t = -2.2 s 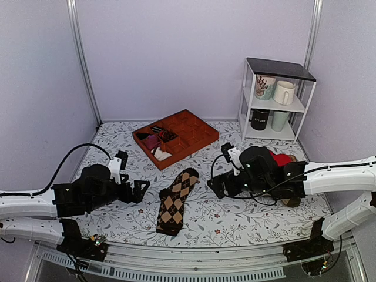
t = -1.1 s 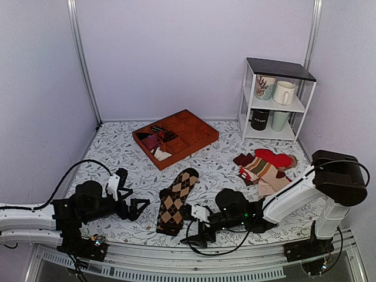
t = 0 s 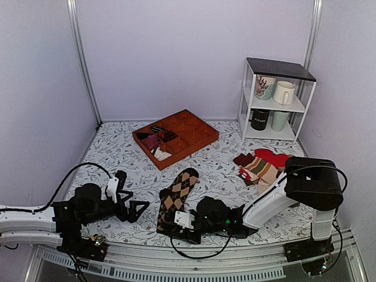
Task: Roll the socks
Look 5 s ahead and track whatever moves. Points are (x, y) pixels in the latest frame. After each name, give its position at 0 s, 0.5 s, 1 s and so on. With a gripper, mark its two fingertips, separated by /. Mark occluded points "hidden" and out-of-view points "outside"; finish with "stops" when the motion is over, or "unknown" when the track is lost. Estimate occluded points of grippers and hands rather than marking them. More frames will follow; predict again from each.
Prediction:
robot's left gripper: (133, 194)/(148, 203) (133, 194)/(148, 203) (133, 194)/(148, 203) (145, 202)/(154, 213) (159, 217)/(165, 228) (167, 222)/(170, 227) (169, 223)/(172, 230) (171, 228)/(172, 228) stops
robot's right gripper: (169, 236)/(171, 223) (169, 241)/(171, 224) (169, 230)/(169, 229) (176, 225)/(176, 225) (176, 226)/(176, 226) (176, 226)/(176, 226) (176, 226)/(176, 226) (175, 228)/(177, 226) (185, 235)/(185, 221) (180, 236)/(179, 222) (178, 228)/(177, 223)

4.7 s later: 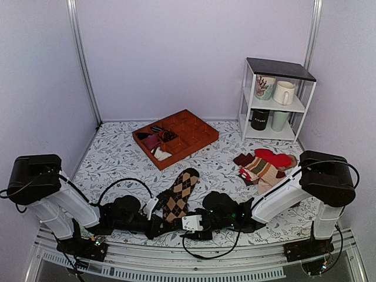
brown argyle socks: (178, 200) (178, 200) (179, 201) (180, 202) (180, 202) (181, 203) (185, 205) (187, 208) stops
robot's left gripper: (173, 228)/(173, 228) (172, 227)/(173, 229) (155, 211)/(162, 220) (163, 221)/(169, 235) (170, 223)/(174, 234) (176, 228)/(177, 229) (180, 234)/(180, 235) (182, 237)/(182, 238) (182, 238)/(182, 238) (173, 226)/(178, 233) (170, 223)/(174, 235)
robot's right gripper: (181, 235)/(180, 222) (177, 225)/(177, 224) (179, 226)/(179, 226) (180, 227)/(180, 227) (181, 228)/(181, 228) (182, 228)/(182, 228) (195, 225)/(197, 217) (189, 239)/(187, 224) (191, 238)/(191, 229) (188, 235)/(188, 232) (190, 235)/(190, 234)

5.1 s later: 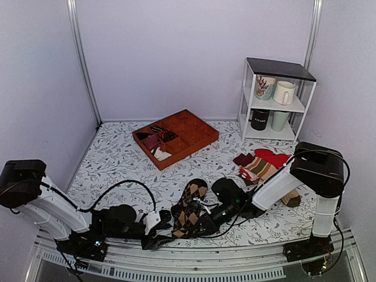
robot's left gripper: (171, 227)/(174, 239) (182, 231)/(184, 241) (183, 236)/(183, 236) (185, 235)/(185, 235) (184, 235)/(185, 235) (183, 233)/(185, 237) (162, 219)/(167, 228) (162, 222)/(167, 233) (169, 225)/(175, 240) (175, 233)/(176, 235) (175, 234)/(175, 235)
robot's right gripper: (190, 235)/(191, 234) (190, 234)/(191, 234) (190, 235)/(192, 234) (193, 227)/(194, 213) (195, 244)/(194, 229) (189, 233)/(189, 230) (182, 234)/(182, 232) (182, 231)/(183, 230) (184, 232)/(184, 231) (184, 232)/(185, 232) (194, 230)/(196, 223)

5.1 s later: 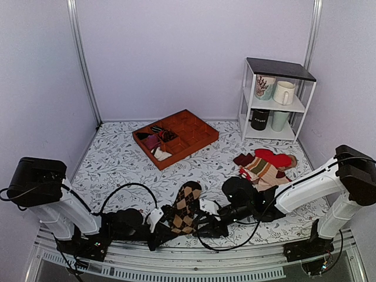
robot's left gripper: (175, 234)/(176, 235) (178, 235)/(179, 236) (178, 235)/(179, 236) (162, 219)/(169, 231) (165, 219)/(172, 234) (175, 222)/(180, 234) (177, 229)/(178, 230) (179, 226)/(179, 227) (181, 227)/(181, 227) (182, 227)/(182, 227) (176, 219)/(179, 224)
robot's right gripper: (193, 235)/(193, 223) (188, 239)/(187, 227) (184, 230)/(184, 227) (181, 226)/(181, 225) (183, 225)/(183, 225) (184, 226)/(184, 226) (185, 228)/(185, 227) (189, 225)/(191, 221) (193, 231)/(193, 220) (192, 229)/(192, 220) (186, 225)/(186, 222)

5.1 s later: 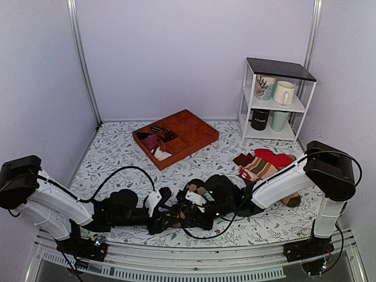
brown argyle socks: (190, 206) (192, 207) (193, 207) (195, 207) (197, 207) (197, 207) (198, 209) (200, 212) stops
robot's left gripper: (174, 210)/(179, 219) (177, 218)/(180, 229) (183, 226)/(183, 227) (189, 224)/(190, 226) (189, 225)/(189, 226) (190, 225)/(190, 226) (184, 217)/(190, 227) (170, 188)/(182, 213) (191, 215)/(192, 231) (189, 223)/(190, 238) (189, 221)/(190, 236)
robot's right gripper: (186, 224)/(186, 223) (189, 226)/(190, 225) (190, 227)/(191, 226) (196, 222)/(199, 219) (202, 223)/(204, 215) (197, 226)/(199, 218) (195, 226)/(196, 224) (198, 229)/(198, 227) (200, 229)/(201, 228) stops

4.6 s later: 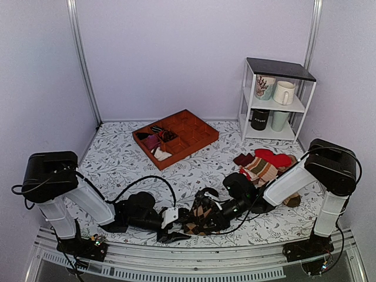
brown argyle socks: (201, 214) (201, 214) (202, 214) (203, 214) (203, 214) (204, 214) (205, 214) (208, 217) stops
robot's left gripper: (189, 222)/(190, 237) (190, 220)/(191, 235) (192, 225)/(192, 234) (194, 229)/(195, 232) (192, 229)/(193, 231) (195, 229)/(196, 230) (195, 229)/(196, 230) (187, 210)/(192, 234) (196, 219)/(196, 238) (198, 225)/(197, 237) (198, 231)/(198, 232)
robot's right gripper: (201, 230)/(201, 229) (201, 230)/(201, 229) (201, 230)/(201, 229) (202, 230)/(203, 228) (209, 226)/(211, 217) (202, 231)/(204, 221) (202, 230)/(203, 227) (203, 233)/(204, 231) stops

